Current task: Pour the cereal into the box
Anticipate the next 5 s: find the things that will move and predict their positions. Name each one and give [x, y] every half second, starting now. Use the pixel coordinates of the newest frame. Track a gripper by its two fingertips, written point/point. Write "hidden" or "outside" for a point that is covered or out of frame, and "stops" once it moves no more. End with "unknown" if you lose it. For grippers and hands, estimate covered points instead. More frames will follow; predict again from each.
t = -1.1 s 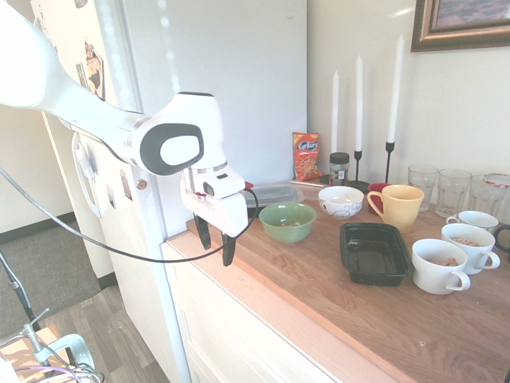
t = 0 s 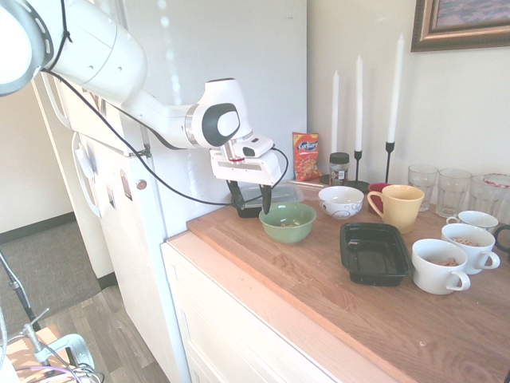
green bowl: [288, 223] [288, 223] [288, 223] [291, 222] [298, 214] [304, 194] [315, 184] [331, 189] [345, 203] [351, 215] [356, 209]
cereal pieces: [291, 226] [291, 226] [291, 226] [293, 225] [299, 218] [304, 200] [314, 192] [330, 198] [346, 214] [357, 232] [369, 243]
gripper: [267, 210]/[244, 206] [279, 222]/[257, 219] [288, 225]/[267, 222] [289, 224]/[276, 223] [286, 218]/[282, 217] [285, 202]/[283, 201] [294, 177]/[292, 176] [314, 174]/[312, 173] [334, 184]/[333, 182] [341, 194]/[340, 192] [348, 185]/[347, 183]

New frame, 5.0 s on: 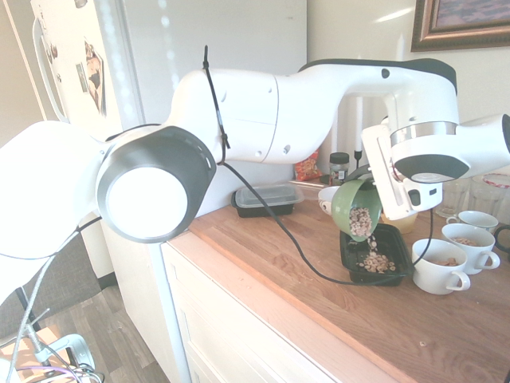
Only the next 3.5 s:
green bowl: [356, 209] [353, 206] [353, 207] [356, 201] [330, 198] [288, 208] [284, 216] [289, 222]
cereal pieces: [369, 243] [372, 259] stops
gripper: [348, 185]/[347, 183] [346, 181]/[346, 178] [347, 181]/[346, 178] [344, 180]/[343, 178] [311, 189]/[310, 188] [272, 209]/[270, 209] [271, 218]/[270, 218] [277, 224]/[276, 224]

